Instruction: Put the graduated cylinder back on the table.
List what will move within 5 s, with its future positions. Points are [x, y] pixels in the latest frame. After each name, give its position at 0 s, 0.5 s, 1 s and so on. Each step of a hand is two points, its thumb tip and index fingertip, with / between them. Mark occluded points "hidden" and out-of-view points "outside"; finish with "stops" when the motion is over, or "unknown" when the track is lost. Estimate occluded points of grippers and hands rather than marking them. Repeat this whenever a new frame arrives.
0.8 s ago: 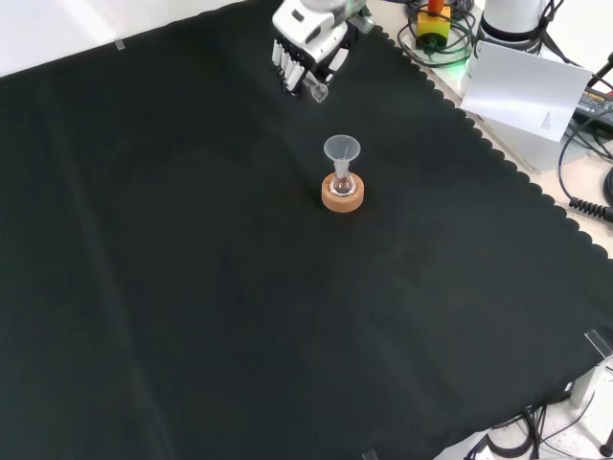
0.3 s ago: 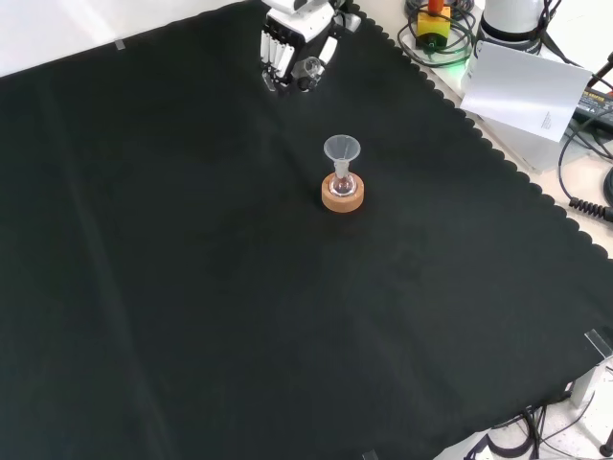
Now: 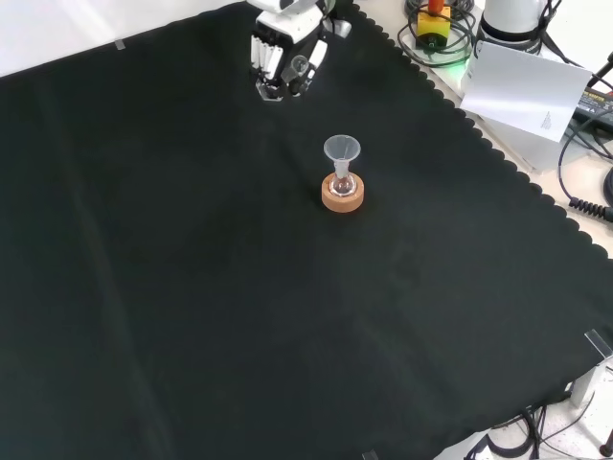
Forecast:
clear graduated cylinder: [284, 78] [258, 95] [236, 106] [224, 122] [221, 136] [219, 144] [217, 147] stops
five-fingered robot hand: [295, 92]/[276, 91] [271, 108]/[249, 105] [246, 121]/[224, 118] [236, 135]/[213, 132] [233, 148]/[210, 147] [230, 155]/[207, 156] [228, 158]/[205, 160] [227, 158]/[203, 163] [226, 157]/[200, 165] [228, 152]/[195, 160] [231, 140]/[189, 146]

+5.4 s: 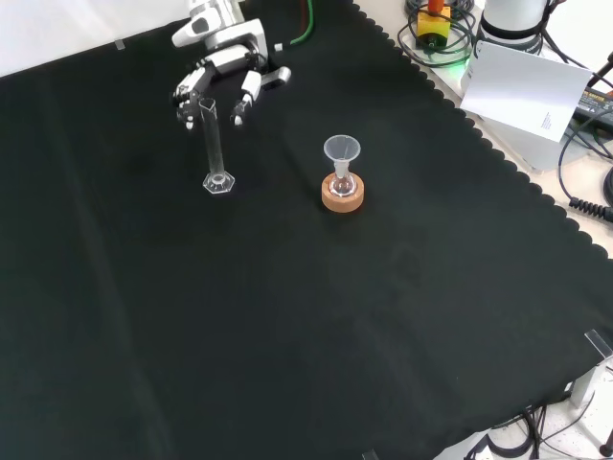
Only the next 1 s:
five-fingered robot hand: [238, 122]/[189, 126] [240, 96]/[187, 89] [242, 75]/[185, 60]

